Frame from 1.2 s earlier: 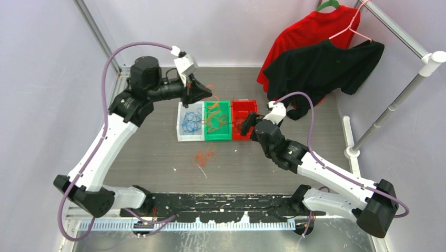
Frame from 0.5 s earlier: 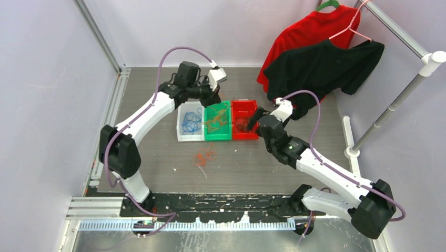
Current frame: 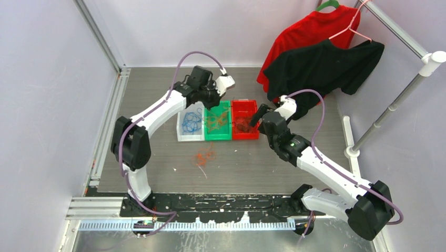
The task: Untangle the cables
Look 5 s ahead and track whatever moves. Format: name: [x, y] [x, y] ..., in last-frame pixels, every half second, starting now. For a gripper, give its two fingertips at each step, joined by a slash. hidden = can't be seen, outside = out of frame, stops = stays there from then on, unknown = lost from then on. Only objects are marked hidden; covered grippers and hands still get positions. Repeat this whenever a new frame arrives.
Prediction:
orange cable: [204, 157] [204, 157] [204, 157] [204, 158] [210, 158] [214, 129] [217, 124] [218, 125] stops
robot's left gripper: [219, 103]/[219, 104] [210, 110]/[212, 114] [197, 98]/[206, 113] [158, 100]/[173, 109] [157, 109]/[172, 117] [148, 111]/[166, 118] [144, 109]/[163, 114] [143, 109]/[162, 113] [142, 110]/[161, 113] [154, 134]/[171, 137] [155, 126]/[172, 130]
robot's right gripper: [254, 115]/[271, 122] [252, 117]/[269, 123] [240, 121]/[257, 124] [198, 153]/[214, 146] [210, 154]/[211, 154] [213, 119]/[213, 119] [223, 106]/[223, 106] [217, 113]/[224, 110] [212, 101]/[231, 96] [283, 109]/[305, 117] [304, 120]/[321, 132]

